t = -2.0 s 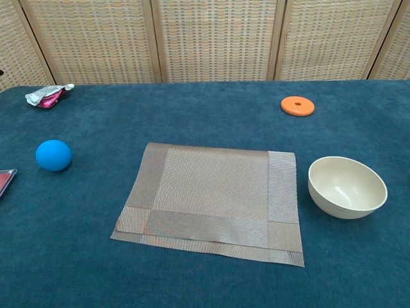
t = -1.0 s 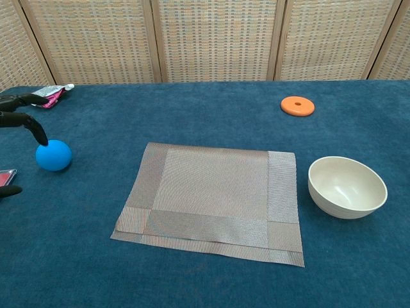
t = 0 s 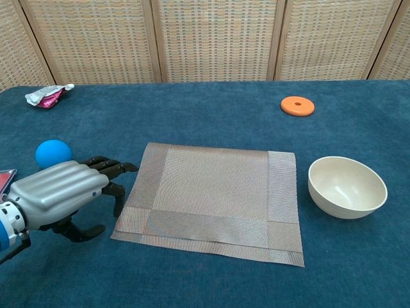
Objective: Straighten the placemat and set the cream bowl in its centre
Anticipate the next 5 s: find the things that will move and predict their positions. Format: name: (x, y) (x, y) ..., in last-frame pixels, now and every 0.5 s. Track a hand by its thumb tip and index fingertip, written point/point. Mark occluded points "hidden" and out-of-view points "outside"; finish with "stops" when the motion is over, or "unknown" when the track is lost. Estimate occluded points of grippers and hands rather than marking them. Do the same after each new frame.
taupe woven placemat: (215, 201) (215, 201) (216, 200) (217, 200) (216, 199) (215, 197) (216, 186) (219, 165) (218, 175) (217, 178) (217, 178)
left robot hand: (103, 228)/(117, 215) (115, 230)/(128, 218) (121, 229)/(127, 224) (124, 225)/(128, 223) (128, 198)/(133, 197) (139, 142)/(143, 141) (146, 100)/(150, 99) (142, 76)/(146, 74) (135, 82)/(146, 56) (120, 98)/(139, 44) (8, 149)/(33, 74)

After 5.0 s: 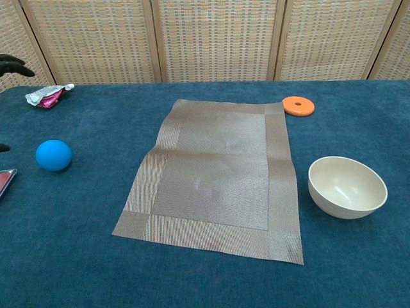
cream bowl: (347, 187) (347, 187) (347, 187) (347, 187) (347, 187) (350, 177) (362, 142) (374, 119) (383, 119) (386, 124) (386, 124)
left robot hand: (8, 149)/(33, 74) (0, 160)/(10, 83) (0, 164)/(12, 87) (0, 162)/(10, 85) (0, 162)/(12, 85) (0, 162)/(13, 85) (0, 164)/(14, 87) (0, 166)/(14, 90) (0, 167)/(13, 90) (0, 165)/(12, 87) (0, 164)/(10, 87)
right robot hand: outside outside (379, 222)/(361, 178) (356, 235)/(340, 196) (351, 226)/(354, 206) (352, 209)/(365, 194) (362, 170)/(374, 155) (375, 142)/(384, 126) (385, 147)/(382, 122) (371, 160)/(350, 115) (318, 194)/(284, 125)

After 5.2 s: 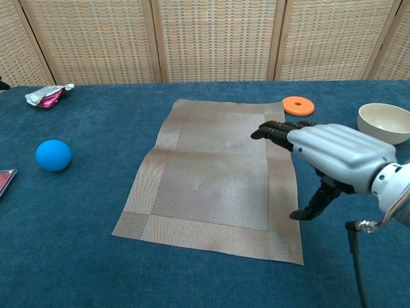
taupe woven placemat: (217, 178) (217, 178) (217, 178) (217, 178) (217, 178) (216, 174) (217, 168) (218, 168) (221, 168) (244, 174) (279, 181)
left robot hand: (0, 165)/(10, 88) (0, 170)/(14, 93) (0, 172)/(15, 96) (0, 175)/(16, 98) (0, 178)/(18, 102) (0, 182)/(20, 105) (0, 185)/(21, 109) (0, 189)/(23, 113) (0, 188)/(23, 112) (0, 185)/(22, 109) (0, 184)/(21, 108)
right robot hand: (291, 216)/(252, 136) (295, 244)/(256, 161) (298, 260)/(260, 175) (293, 268)/(260, 184) (291, 266)/(263, 184) (282, 248)/(258, 175) (273, 224)/(258, 181) (276, 220)/(274, 205) (282, 218)/(285, 209) (329, 210)/(331, 200) (393, 195)/(393, 184)

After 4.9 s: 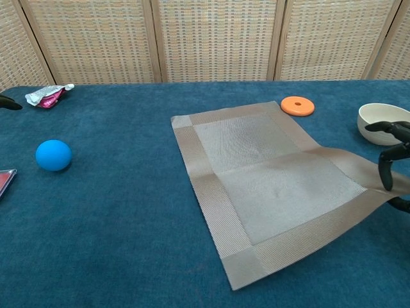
taupe woven placemat: (272, 181) (304, 182) (307, 182) (306, 183) (306, 183) (306, 183) (306, 183) (307, 182) stops
left robot hand: (0, 184)/(21, 108) (0, 184)/(22, 108) (0, 184)/(29, 110) (35, 169)/(65, 107) (92, 141)/(117, 100) (138, 140)/(161, 107) (173, 151)/(195, 121) (184, 148)/(204, 125) (188, 147)/(204, 133) (194, 137)/(206, 128) (195, 136)/(198, 135)
right robot hand: (388, 200)/(388, 189) (409, 177)/(409, 166) outside outside outside outside outside outside outside outside outside

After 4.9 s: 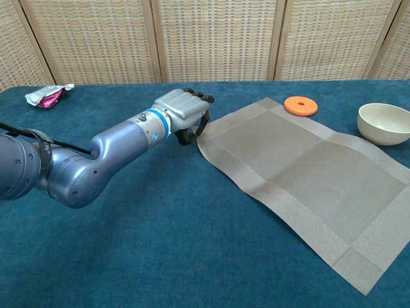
taupe woven placemat: (310, 182) (310, 182) (295, 180) (271, 177) (261, 184) (239, 198) (236, 210) (233, 214) stops
left robot hand: (195, 136)/(198, 135) (195, 136)/(198, 135) (177, 135)/(180, 134) (151, 136)/(154, 135) (132, 154)/(136, 154) (101, 188)/(107, 189) (101, 231)/(109, 231) (87, 246)/(109, 225) (34, 221)/(86, 137) (0, 173)/(35, 92) (0, 176)/(33, 97)

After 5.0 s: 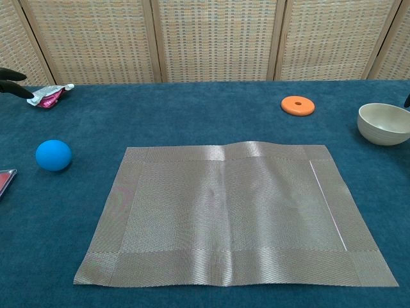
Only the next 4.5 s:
cream bowl: (386, 124) (386, 123) (385, 121) (381, 116) (350, 114) (291, 133) (251, 158) (243, 170) (243, 176) (243, 179)
left robot hand: (0, 176)/(33, 97) (1, 179)/(37, 103) (3, 179)/(40, 106) (6, 179)/(41, 107) (6, 177)/(41, 105) (6, 176)/(41, 104) (5, 176)/(39, 105) (5, 177)/(39, 106) (4, 176)/(39, 105) (1, 169)/(28, 95)
right robot hand: (409, 141)/(406, 106) (402, 141)/(400, 120) (393, 140)/(397, 129) (383, 139)/(391, 128) (354, 141)/(362, 130) (300, 163)/(308, 152) (262, 190)/(270, 178) (265, 200)/(266, 180) (292, 202)/(275, 165) (367, 172)/(349, 117)

